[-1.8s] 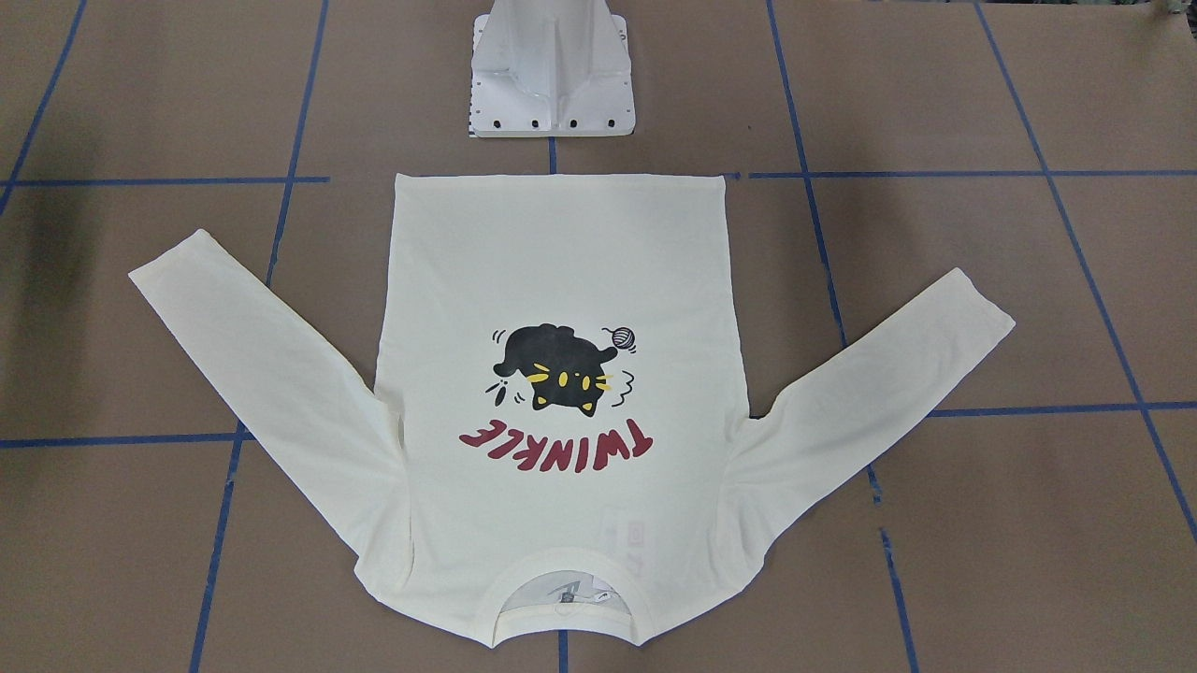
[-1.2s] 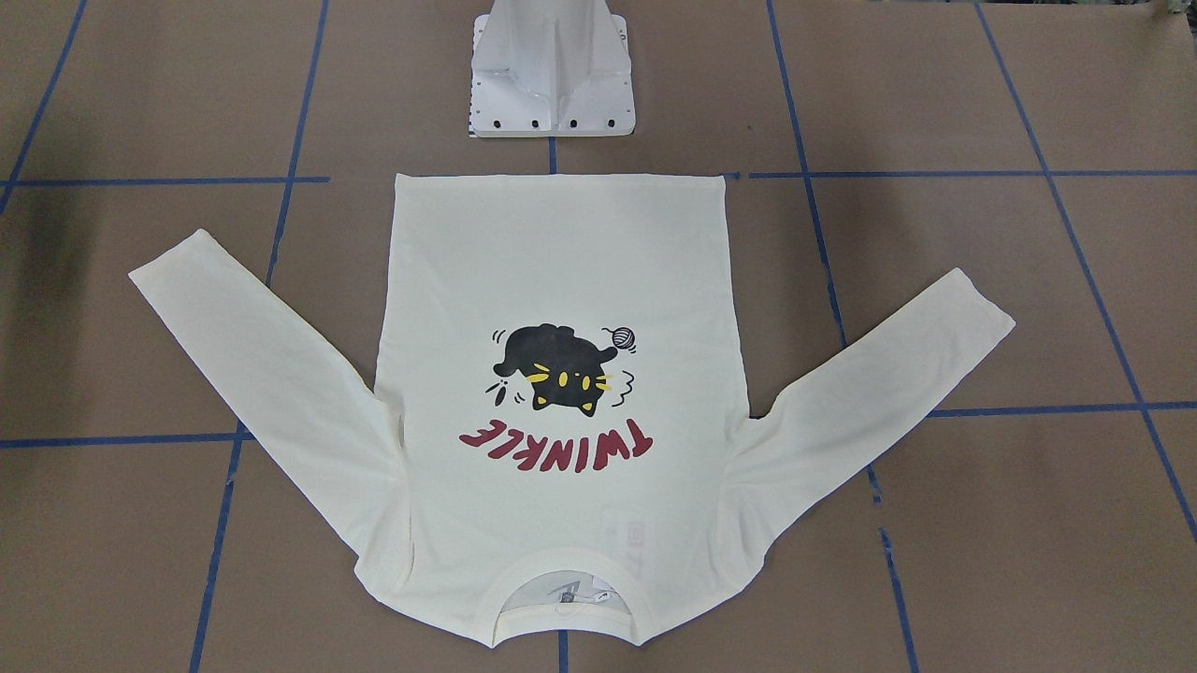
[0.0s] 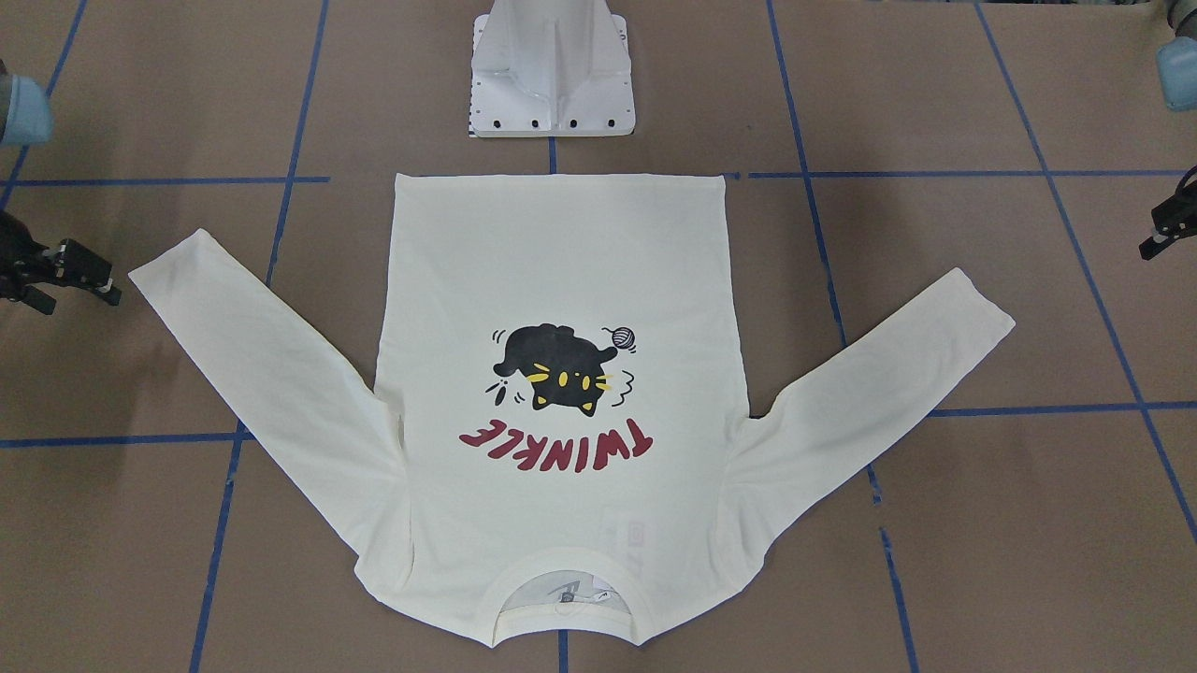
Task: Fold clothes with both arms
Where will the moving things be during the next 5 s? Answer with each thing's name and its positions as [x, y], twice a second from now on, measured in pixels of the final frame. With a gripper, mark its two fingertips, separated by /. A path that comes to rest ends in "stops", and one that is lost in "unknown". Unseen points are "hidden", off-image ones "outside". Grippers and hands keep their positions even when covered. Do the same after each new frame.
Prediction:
white long-sleeved shirt: [565, 411] [565, 411] [565, 411] [566, 411] [566, 411] [568, 411] [582, 412] [595, 413] stops
robot's left gripper: outside/[1144, 257] outside/[1140, 258] outside/[1140, 259] outside/[1140, 259] outside/[1140, 259] outside/[1140, 259] outside/[1137, 260] outside/[1133, 262] [1185, 289]/[1115, 264] [1067, 318]/[1010, 304] [1036, 329]/[989, 324]
robot's right gripper: [115, 301]/[54, 310] [162, 273]/[108, 275] [162, 278]/[110, 276] [167, 275]/[120, 273] [156, 276]/[138, 275] [170, 259]/[170, 259] [342, 290]/[341, 290] [627, 352]/[626, 352] [772, 347]/[747, 347] [772, 364]/[698, 363] [625, 408]/[554, 401]

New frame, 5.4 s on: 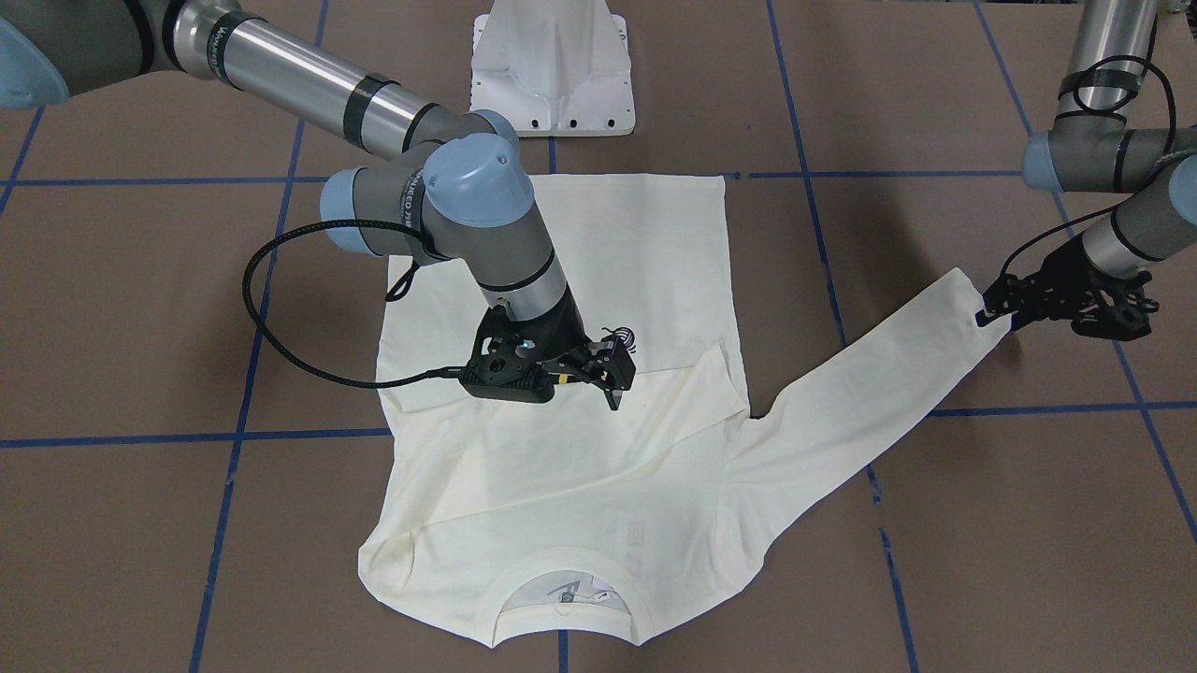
white long-sleeved shirt: [602, 413] [592, 413] [581, 413] [570, 413] [559, 411] stops
robot's left gripper: [1010, 327]/[977, 322] [976, 322]/[974, 322] [866, 343]/[864, 343] [598, 360]/[596, 360] [403, 356]/[399, 356] [509, 335]/[468, 332] [646, 288]/[606, 279] [670, 283]/[629, 275] [673, 286]/[630, 279] [674, 287]/[631, 280] [681, 269]/[641, 270]
robot's right gripper: [614, 406]/[545, 399] [611, 407]/[542, 401] [430, 422]/[361, 419] [179, 419]/[105, 427] [127, 412]/[53, 420] [218, 387]/[152, 391] [406, 263]/[353, 257] [452, 183]/[407, 172] [436, 183]/[401, 172] [408, 189]/[400, 186] [405, 175]/[403, 175]

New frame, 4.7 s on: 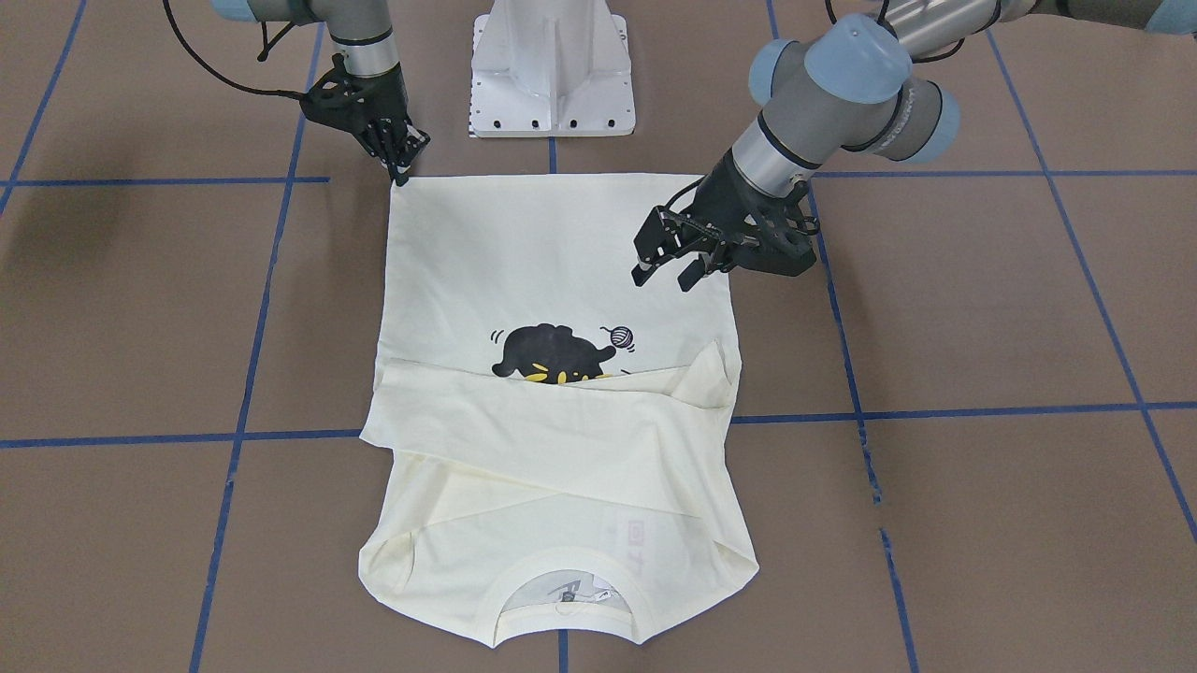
white long-sleeved shirt: [557, 411] [557, 410] [557, 409] [557, 409] [557, 408] [556, 375] [554, 332] [555, 354] [559, 395] [562, 412] [564, 412]
robot's left gripper: [678, 287]/[635, 281] [691, 223]/[654, 229] [725, 179]/[692, 190] [721, 175]/[696, 184] [707, 178]/[707, 178] [711, 141]/[711, 141] [689, 78]/[689, 78] [675, 200]/[675, 200] [730, 349]/[730, 349] [750, 414]/[749, 414] [773, 435]/[773, 435]
robot's right gripper: [402, 186]/[401, 185] [406, 169]/[405, 168] [407, 167]/[405, 167] [407, 168]/[406, 167] [409, 167]/[407, 166] [405, 136]/[404, 135] [391, 87]/[390, 87] [399, 201]/[397, 200] [377, 408]/[375, 407] [387, 499]/[384, 498] [394, 513]/[392, 513]

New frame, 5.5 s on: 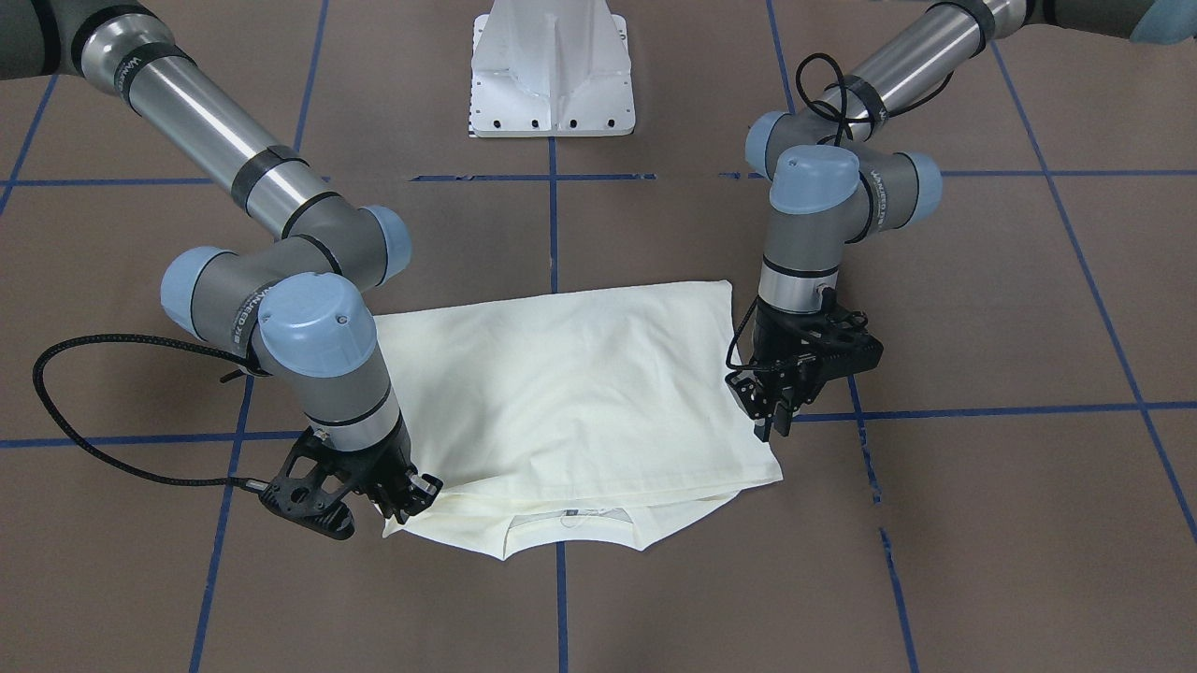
white long-sleeved shirt: [567, 413] [567, 413] [567, 413] [567, 413] [567, 413] [544, 403] [486, 315] [438, 238] stops
robot's left gripper: [774, 436]/[766, 438] [778, 424]/[751, 430] [777, 418]/[747, 425] [779, 413]/[750, 421] [787, 413]/[758, 420] [790, 414]/[761, 422] [779, 408]/[750, 415] [732, 355]/[701, 359] [659, 262]/[626, 265] [631, 238]/[606, 242] [636, 259]/[621, 262]
robot's right gripper: [403, 516]/[396, 514] [408, 470]/[372, 459] [394, 369]/[353, 353] [401, 334]/[364, 320] [401, 328]/[379, 320] [369, 310]/[368, 310] [351, 157]/[350, 157] [390, 50]/[386, 50] [392, 93]/[355, 88] [357, 173]/[315, 164] [355, 186]/[313, 176]

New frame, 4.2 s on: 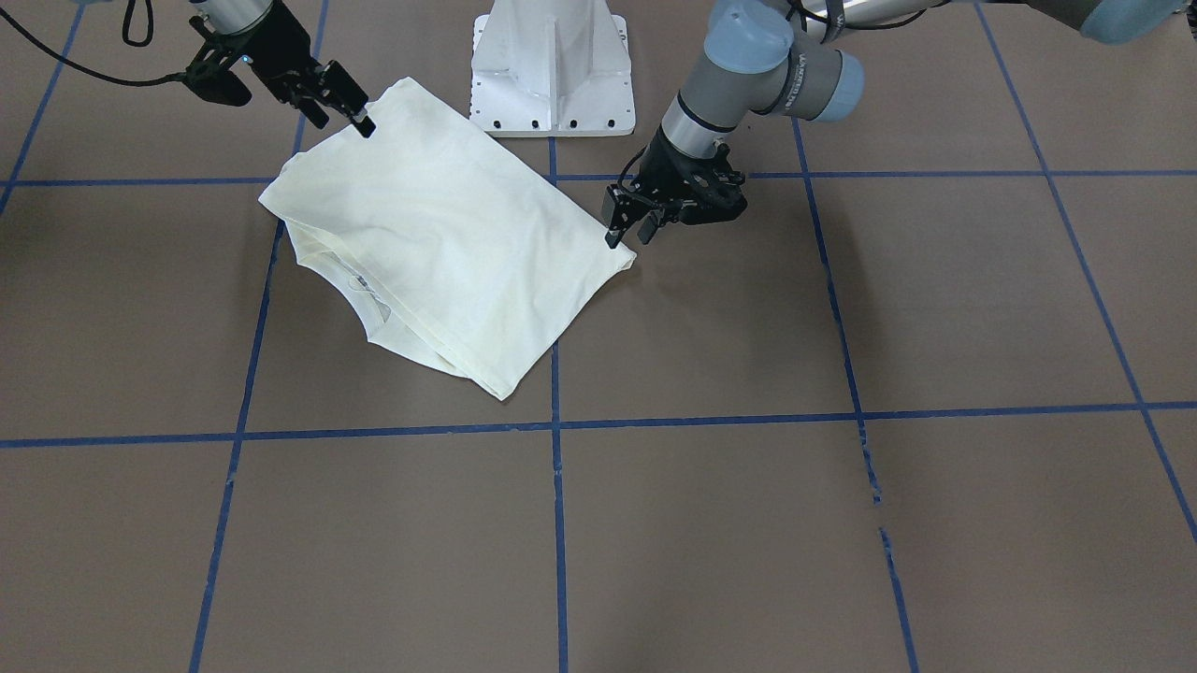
white long-sleeved shirt: [440, 239] [440, 239] [440, 239] [440, 239] [440, 239] [440, 239] [448, 244] [475, 259] [521, 307] [571, 376] [578, 398]
robot's left gripper: [641, 243]/[610, 246] [632, 244]/[610, 247] [634, 267]/[633, 267] [642, 277]/[641, 277] [639, 262]/[612, 265] [633, 250]/[602, 255] [630, 251]/[607, 255] [628, 265]/[628, 265] [702, 371]/[702, 371] [703, 526]/[702, 526] [698, 479]/[681, 483]
robot's right gripper: [372, 135]/[330, 127] [356, 181]/[314, 172] [355, 186]/[313, 176] [356, 190]/[314, 180] [351, 198]/[309, 188] [350, 216]/[310, 206] [357, 213]/[317, 203] [359, 212]/[320, 203] [360, 215]/[321, 205] [381, 226]/[341, 217] [458, 246]/[417, 231]

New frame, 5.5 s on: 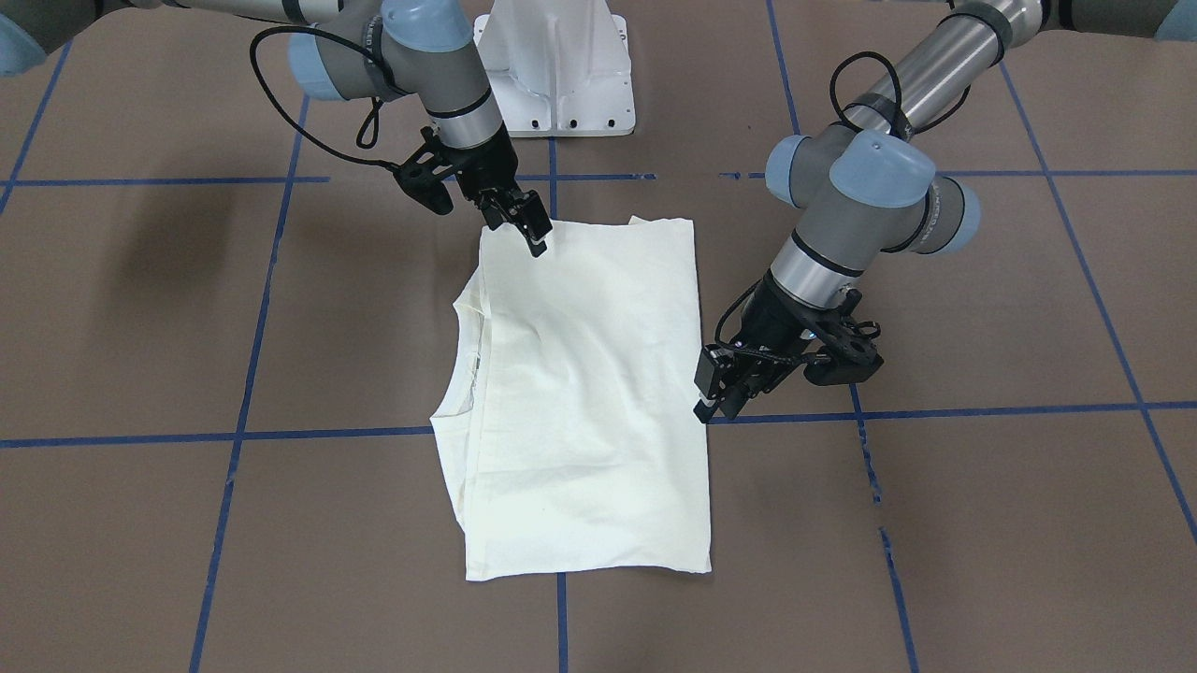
white long-sleeved shirt: [578, 398] [578, 398] [578, 398] [576, 396] [572, 387] [567, 378] [562, 370] [559, 366] [559, 362] [557, 346] [555, 331]
robot's left gripper: [723, 417]/[699, 419] [724, 415]/[698, 418] [721, 413]/[695, 416] [719, 412]/[692, 415] [718, 411]/[692, 414] [704, 373]/[679, 375] [693, 263]/[670, 266] [669, 201]/[646, 206] [662, 197]/[640, 203] [656, 201]/[638, 206] [641, 195]/[640, 195]
robot's right gripper: [538, 255]/[498, 231] [544, 244]/[506, 220] [535, 245]/[499, 221] [526, 246]/[500, 228] [512, 238]/[510, 236] [495, 218]/[493, 217] [486, 203]/[484, 202] stops

